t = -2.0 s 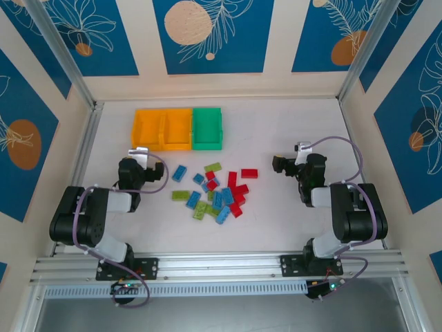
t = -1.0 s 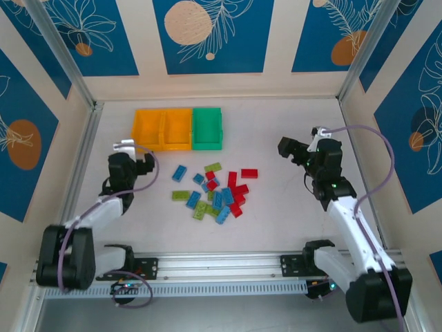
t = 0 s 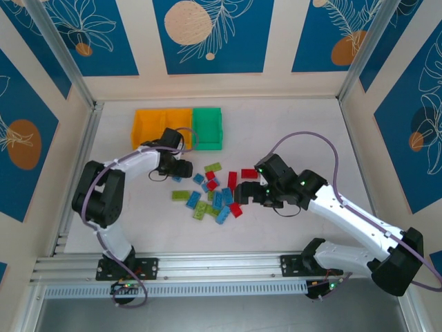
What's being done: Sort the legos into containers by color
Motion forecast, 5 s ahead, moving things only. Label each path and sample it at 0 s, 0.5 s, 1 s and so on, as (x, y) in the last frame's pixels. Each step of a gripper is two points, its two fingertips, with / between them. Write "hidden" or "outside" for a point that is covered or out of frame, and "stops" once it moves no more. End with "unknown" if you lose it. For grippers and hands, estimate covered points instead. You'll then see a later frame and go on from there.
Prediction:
long blue brick: (180, 173) (179, 173) hidden (155, 127) hidden (155, 129) stops
long red brick: (249, 174) (249, 174) (249, 174) (249, 174) (249, 174) (249, 174) (249, 174) hidden hidden hidden (209, 129)
robot's left gripper: (172, 172)/(187, 173) (175, 172)/(182, 173) (154, 131)/(161, 131) (138, 121)/(152, 117) (172, 131)/(187, 132) (157, 153)/(181, 166) (153, 156)/(177, 169) (148, 154)/(173, 167) (147, 153)/(171, 167) (148, 157)/(173, 169) (160, 183)/(184, 180)
robot's right gripper: (238, 197)/(262, 199) (242, 195)/(265, 198) (245, 192)/(269, 196) (251, 190)/(275, 195) (254, 175)/(278, 183) (239, 172)/(262, 174) (243, 177)/(258, 177) (217, 137)/(232, 136) (198, 124)/(216, 121) (207, 131)/(229, 126) (230, 195)/(253, 187)

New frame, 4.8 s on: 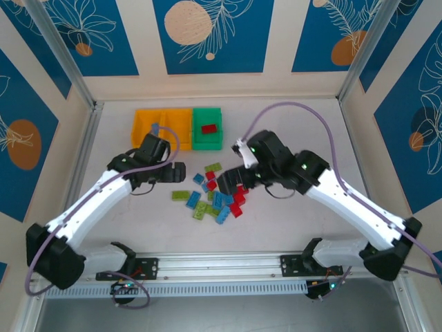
long green brick: (181, 195) (178, 195) (176, 194) hidden hidden (181, 127) stops
long red brick: hidden hidden hidden (232, 180) (232, 180) (232, 180) (232, 180) (232, 180) hidden (207, 129) (207, 135)
robot's left gripper: (155, 172)/(179, 172) (165, 192)/(188, 188) (168, 196)/(187, 194) (163, 170)/(178, 167) (165, 117)/(181, 114) (164, 124)/(183, 120) (173, 154)/(190, 168) (166, 161)/(185, 180) (157, 159)/(179, 178) (156, 160)/(178, 178) (160, 162)/(183, 171)
robot's right gripper: (221, 183)/(243, 173) (233, 195)/(256, 187) (231, 195)/(255, 188) (232, 193)/(256, 187) (237, 189)/(261, 185) (246, 185)/(271, 187) (226, 175)/(243, 175) (230, 177)/(237, 177) (208, 122)/(215, 121) (199, 123)/(212, 121) (216, 128)/(235, 125)

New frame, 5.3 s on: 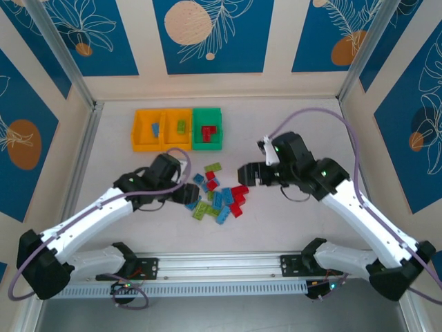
long green brick: (200, 210) hidden hidden hidden hidden hidden (182, 124) stops
small red brick: (211, 185) (211, 185) (211, 185) (211, 185) (211, 185) (211, 185) (211, 185) hidden hidden hidden (229, 164)
long blue brick: (211, 185) (211, 185) (211, 185) (211, 185) (211, 185) (211, 185) (211, 185) (210, 185) (208, 177) (218, 156) (233, 165)
robot's left gripper: (179, 189)/(195, 193) (190, 211)/(203, 217) (196, 211)/(202, 214) (173, 136)/(180, 137) (175, 121)/(186, 121) (189, 154)/(201, 155) (203, 179)/(219, 183) (204, 183)/(215, 187) (205, 179)/(213, 182) (217, 155)/(225, 156) (226, 162)/(234, 160)
robot's right gripper: (240, 174)/(259, 172) (244, 185)/(265, 186) (243, 185)/(264, 187) (243, 183)/(264, 184) (249, 183)/(270, 185) (244, 183)/(265, 185) (244, 184)/(265, 186) (245, 184)/(267, 186) (245, 184)/(266, 187) (244, 183)/(266, 185) (236, 182)/(250, 184)

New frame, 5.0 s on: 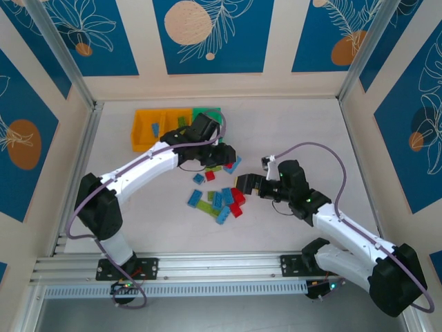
small red brick: (229, 164) (228, 171) (231, 169) (223, 153) (215, 138) (207, 122) hidden hidden (207, 122) stops
long blue brick: (233, 165) (232, 172) hidden hidden hidden (230, 147) (207, 140) (184, 132) (159, 125) (148, 127) (144, 131)
long green brick: (213, 167) hidden hidden hidden hidden (203, 160) stops
robot's left gripper: (226, 162)/(234, 160) (227, 172)/(233, 167) (231, 169)/(236, 164) (204, 128)/(211, 124) (200, 115)/(213, 112) (177, 145)/(192, 146) (156, 170)/(174, 171) (129, 161)/(154, 163) (122, 164)/(148, 170) (119, 165)/(146, 170) (142, 170)/(169, 171)
robot's right gripper: (235, 181)/(250, 184) (229, 174)/(237, 174) (232, 179)/(241, 177) (240, 181)/(253, 182) (248, 183)/(265, 186) (228, 160)/(243, 162) (227, 152)/(236, 152) (217, 140)/(221, 140) (155, 130)/(159, 129) (144, 128)/(154, 124) (181, 139)/(197, 136)

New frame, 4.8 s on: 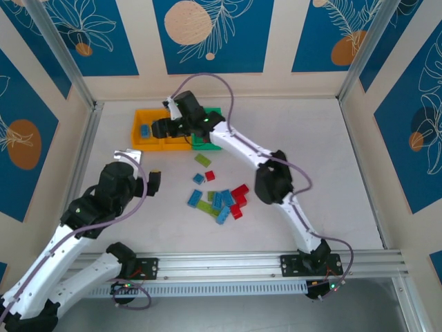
long green brick: (203, 160) (203, 160) (203, 160) hidden hidden hidden hidden (182, 140) stops
robot's left gripper: (124, 166)/(154, 171) (174, 170)/(195, 166) (197, 164)/(213, 158) (199, 165)/(210, 162) (192, 172)/(198, 171) (181, 130)/(188, 127) (174, 126)/(186, 122) (195, 157)/(209, 167) (187, 179)/(197, 200) (185, 178)/(194, 200) (164, 161)/(183, 186)
robot's right gripper: (153, 132)/(165, 130) (224, 175)/(248, 172) (259, 186)/(285, 188) (262, 182)/(287, 185) (260, 182)/(284, 186) (260, 183)/(284, 188) (258, 194)/(281, 201) (242, 191)/(265, 201) (232, 186)/(251, 196) (238, 186)/(245, 190) (211, 133)/(218, 133)

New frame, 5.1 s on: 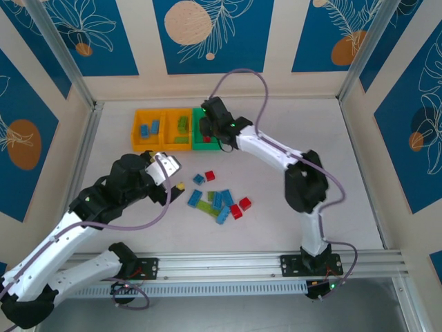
small blue brick: (199, 178) (199, 178) hidden hidden hidden hidden hidden hidden (155, 140) stops
robot's left gripper: (161, 159)/(180, 183) (154, 157)/(176, 179) (169, 160)/(192, 171) (189, 178)/(206, 187) (198, 177)/(203, 181) (162, 143)/(169, 143) (143, 125)/(156, 122) (165, 129)/(180, 130) (160, 166)/(176, 176) (158, 164)/(179, 180) (155, 164)/(176, 180)
robot's right gripper: (205, 124)/(213, 123) (193, 120)/(210, 117) (224, 156)/(244, 151) (245, 186)/(266, 182) (245, 188)/(267, 185) (245, 186)/(267, 184) (246, 185)/(268, 184) (230, 184)/(253, 183) (202, 180)/(221, 174) (209, 178)/(214, 176) (203, 138)/(209, 137)

